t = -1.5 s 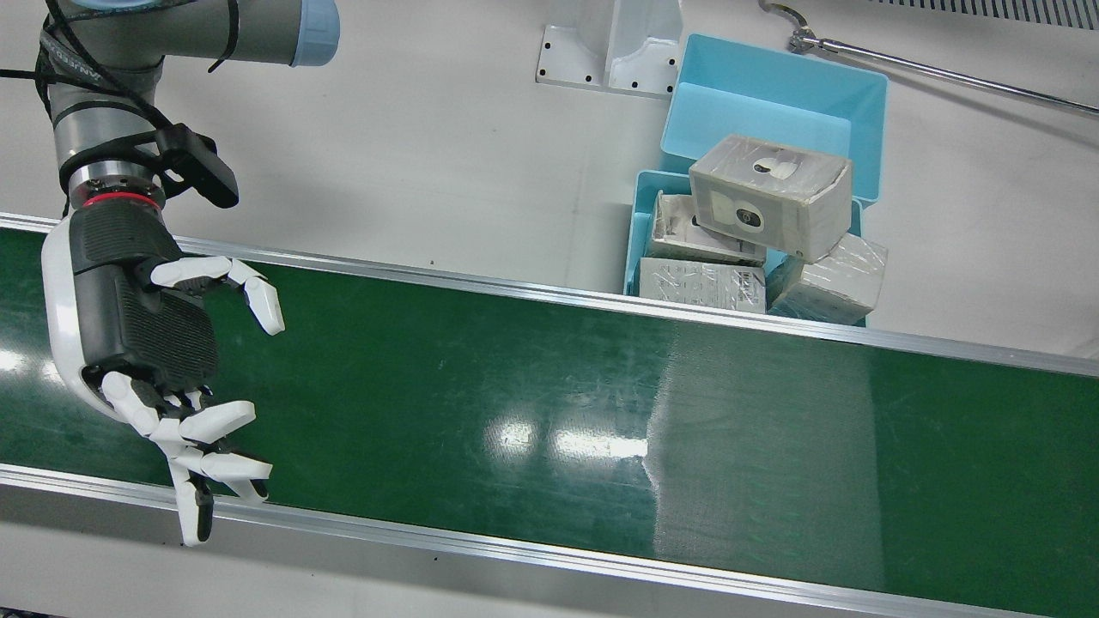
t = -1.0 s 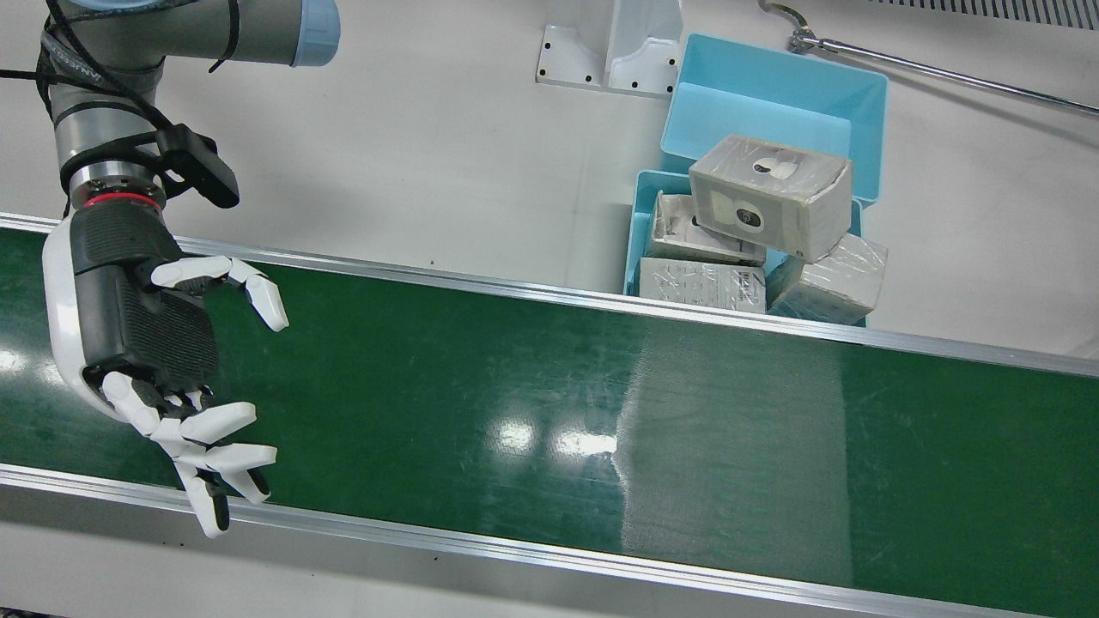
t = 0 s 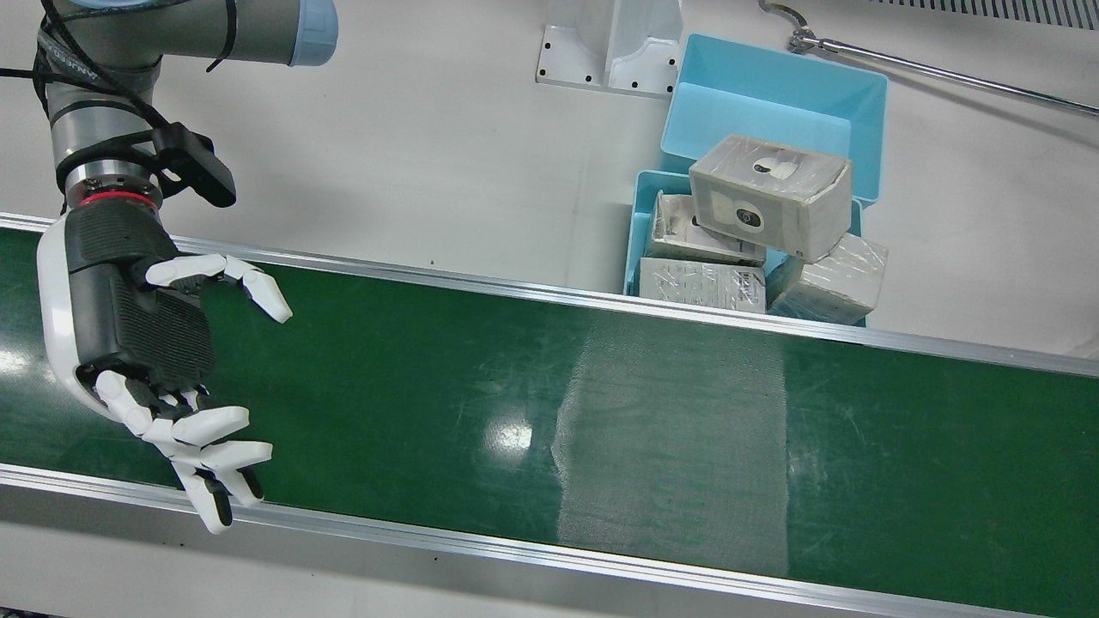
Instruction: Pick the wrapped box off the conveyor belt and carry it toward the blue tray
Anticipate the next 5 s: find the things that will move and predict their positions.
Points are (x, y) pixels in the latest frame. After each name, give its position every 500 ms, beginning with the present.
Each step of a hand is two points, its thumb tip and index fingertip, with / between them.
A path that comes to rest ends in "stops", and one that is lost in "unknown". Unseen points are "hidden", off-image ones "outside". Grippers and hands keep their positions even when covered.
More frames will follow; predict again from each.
metal pole with forked hook: (929, 67) (929, 67) (929, 67) (929, 67) (929, 67) (929, 67) (929, 67) (950, 68) (997, 84) (985, 171) (978, 247)
five-fingered robot hand: (285, 319)/(247, 415) (288, 325)/(260, 419) (292, 331)/(272, 423) (300, 324)/(283, 424) (315, 297)/(291, 420) (332, 275)/(305, 420) (353, 261)/(331, 427) (371, 249)/(354, 428) (383, 242)/(368, 419) (384, 242)/(362, 408) (384, 242)/(357, 398)

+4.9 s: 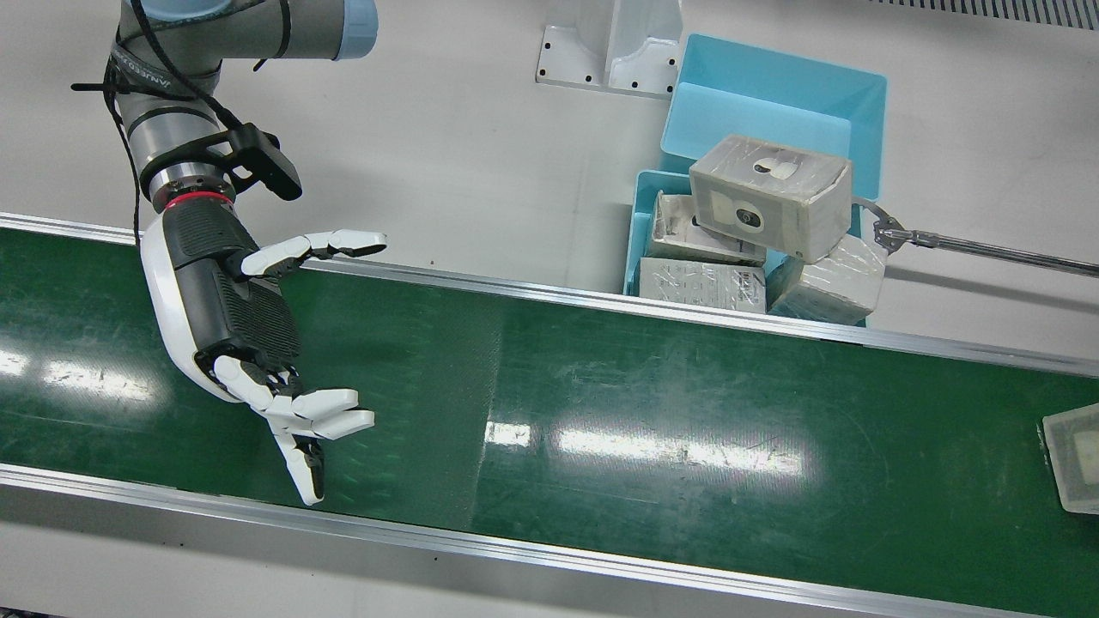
tall plastic-wrapped box: (1087, 457) (1075, 449) (1062, 441) (1047, 434) (1027, 428) (1007, 422) (979, 417) (948, 412) (913, 407) (877, 402) (843, 397)
blue tray filled with wrapped boxes: (749, 245) (804, 254) (859, 263) (922, 273) (998, 288) (999, 288) (1010, 281) (1023, 272) (1035, 264) stops
metal pole with forked hook: (974, 245) (1006, 256) (1039, 267) (1060, 273) hidden hidden hidden hidden hidden hidden hidden

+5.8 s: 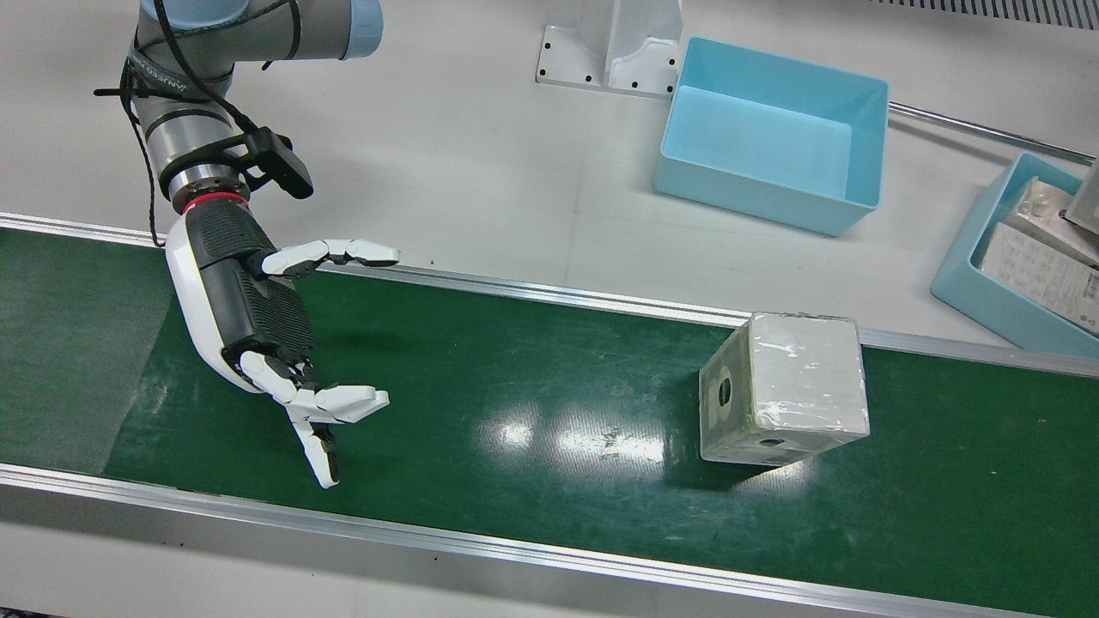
tall plastic-wrapped box: (785, 390) (748, 384) (712, 379) (676, 373) (641, 368) (607, 363) (591, 347) (604, 312) (618, 277) (651, 235) (719, 182)
empty blue tray: (774, 136) (767, 182) (759, 229) (756, 250) (756, 263) stops
blue tray filled with wrapped boxes: (1042, 259) (1044, 267) (1045, 275) (1047, 281) (1048, 285) (1051, 285) (1053, 285) hidden hidden hidden (1092, 206)
metal pole with forked hook: (946, 120) (923, 150) (900, 179) (895, 197) (896, 199) (902, 138) (907, 100) stops
five-fingered robot hand: (398, 258)/(376, 395) (408, 254)/(384, 408) (419, 251)/(392, 421) (444, 251)/(423, 415) (474, 252)/(459, 407) (500, 261)/(489, 420) (524, 257)/(523, 407) (544, 231)/(562, 350) (564, 205)/(601, 294) (601, 173)/(652, 241) (668, 127)/(723, 194)

